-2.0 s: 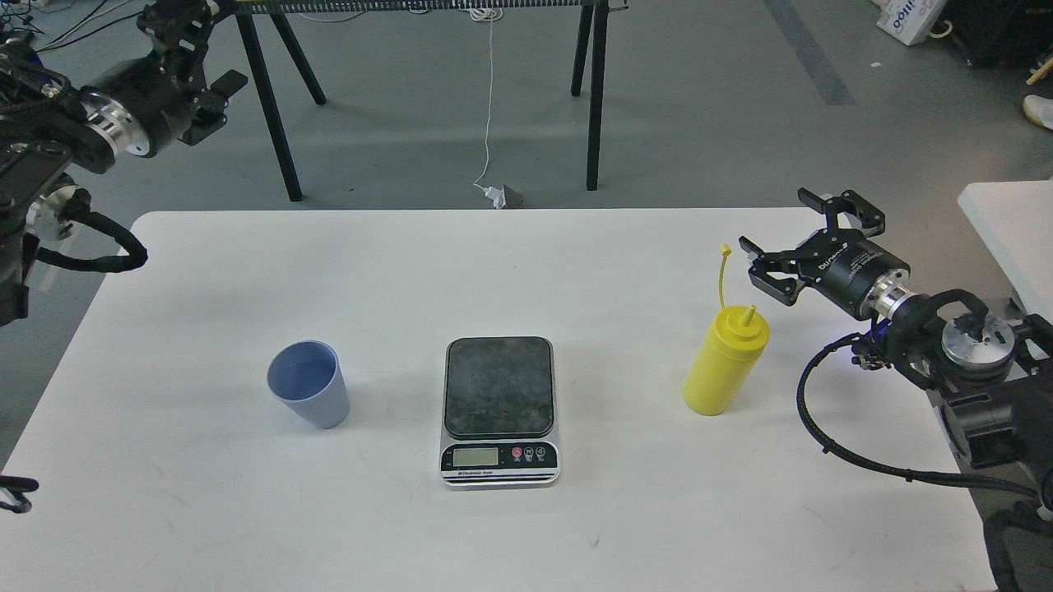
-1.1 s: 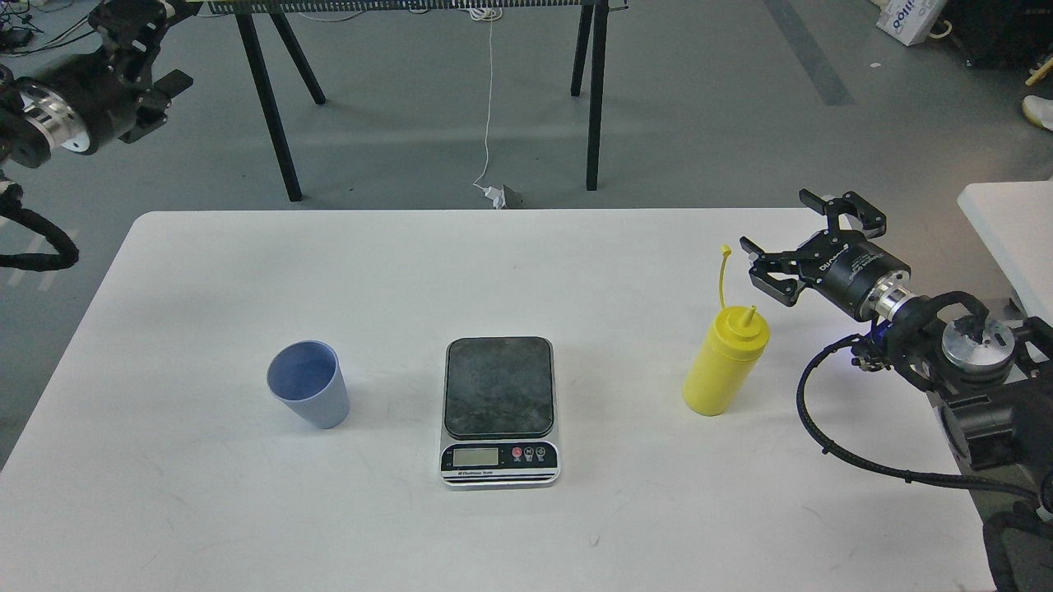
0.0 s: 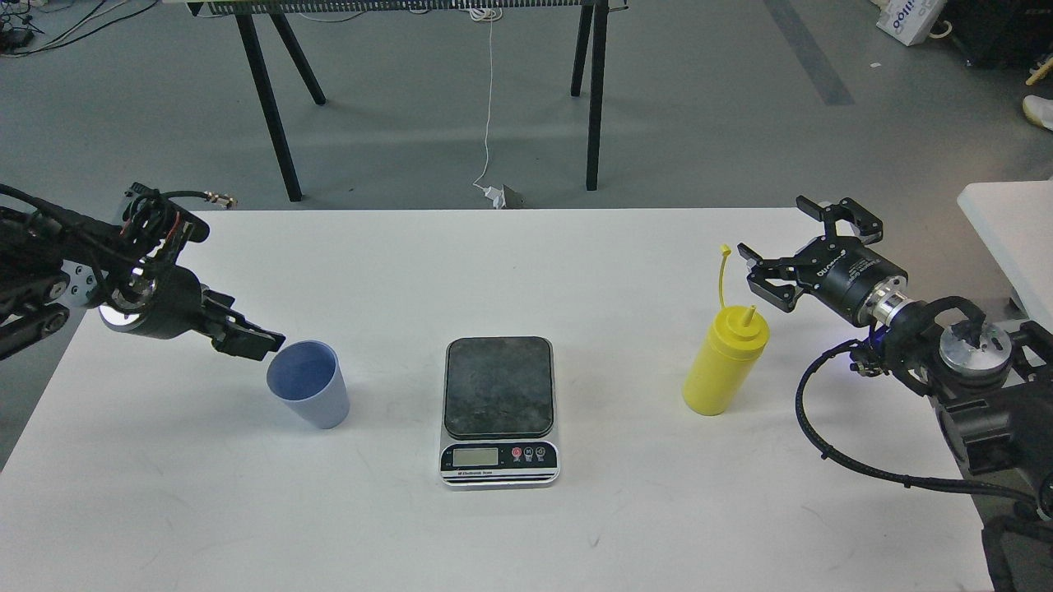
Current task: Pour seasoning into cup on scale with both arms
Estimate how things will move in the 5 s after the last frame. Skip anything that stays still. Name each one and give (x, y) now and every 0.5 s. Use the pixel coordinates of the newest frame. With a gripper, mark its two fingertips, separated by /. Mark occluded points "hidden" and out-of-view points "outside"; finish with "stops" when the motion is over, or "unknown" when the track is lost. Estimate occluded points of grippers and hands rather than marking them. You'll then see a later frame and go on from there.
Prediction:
blue plastic cup: (309, 385) (309, 385) (309, 385) (331, 369) (439, 290) (482, 362) (486, 361) (490, 349) stops
robot's left gripper: (281, 345)/(236, 308) (293, 370)/(250, 335) (306, 386)/(280, 365) (291, 378)/(291, 378) (416, 276)/(416, 276) (475, 348)/(475, 348) (482, 357)/(465, 338) (486, 315)/(445, 288) (367, 92)/(338, 132) (335, 71)/(320, 125) (331, 92)/(316, 145)
robot's right gripper: (801, 200)/(746, 242) (801, 202)/(746, 244) (805, 205)/(750, 247) (805, 210)/(751, 251) (803, 213)/(749, 254) (810, 217)/(756, 257) (808, 221)/(754, 261) (805, 195)/(750, 238) (922, 212)/(859, 263) (877, 380)/(823, 415) (794, 373)/(745, 408)

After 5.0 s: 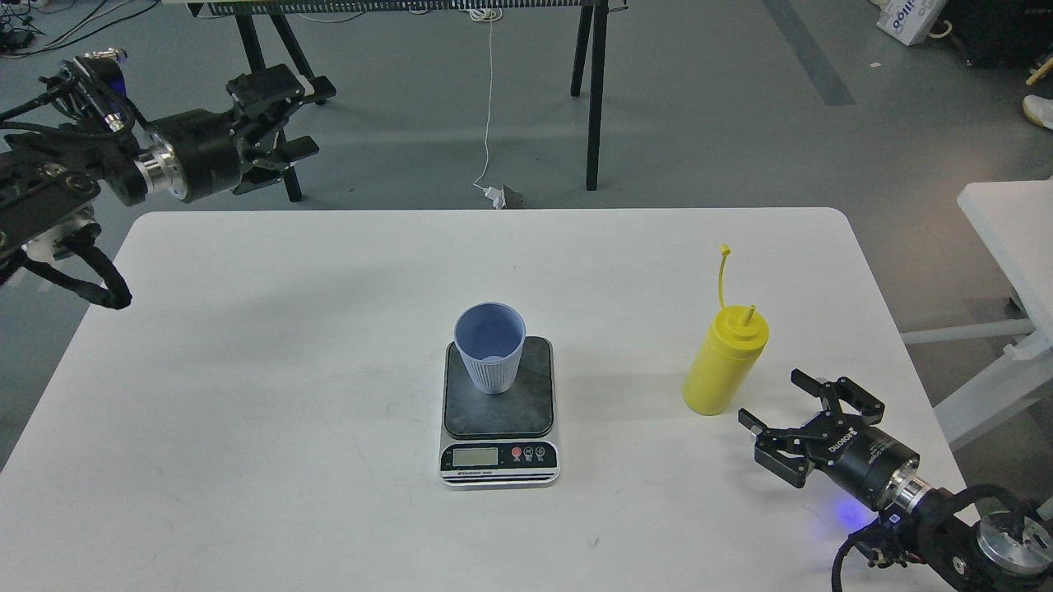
yellow squeeze bottle: (726, 359) (718, 299) (707, 218) (696, 137) (543, 130) (493, 171) (495, 194) (495, 98) (702, 145) (738, 293) (743, 337)
robot's left gripper: (331, 92)/(316, 144) (329, 97)/(313, 150) (327, 114)/(311, 165) (300, 104)/(291, 160) (188, 139)/(221, 201) (180, 160)/(216, 220) (181, 170)/(216, 230) (179, 179)/(213, 238) (167, 173)/(201, 233) (177, 177)/(209, 237) (177, 180)/(209, 239)
robot's right gripper: (795, 373)/(746, 408) (753, 363)/(706, 397) (706, 375)/(705, 375) (688, 146)/(687, 147) (561, 84)/(561, 85) (489, 128)/(490, 128) (490, 147)/(491, 147) (521, 71)/(521, 72) (695, 171)/(694, 172) (717, 310)/(713, 312) (732, 345)/(710, 358)

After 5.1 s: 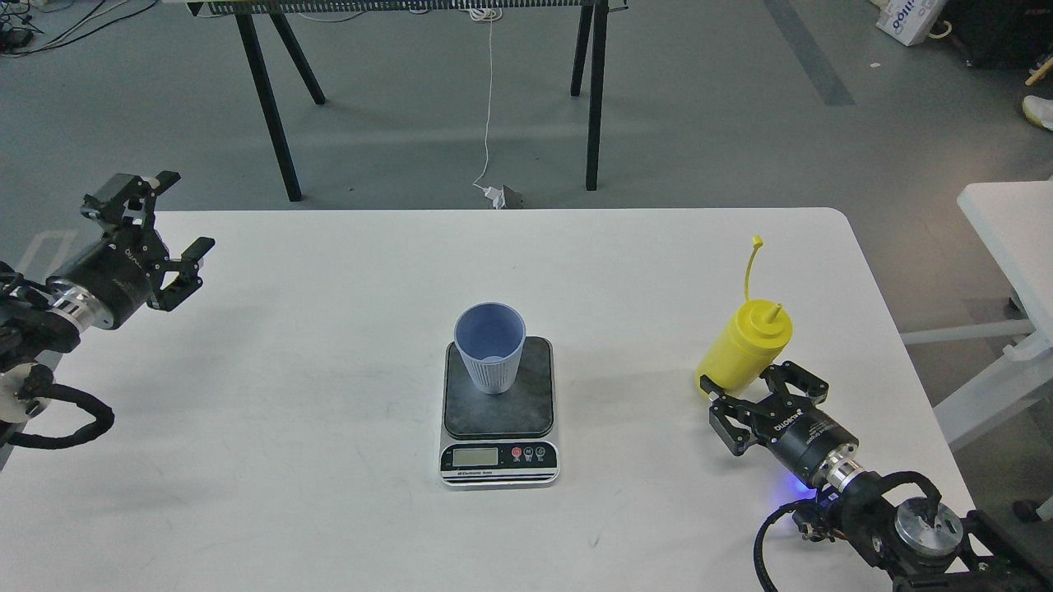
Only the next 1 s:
robot's right gripper: (741, 353)/(709, 371) (761, 362)/(709, 393) (874, 321)/(815, 366)

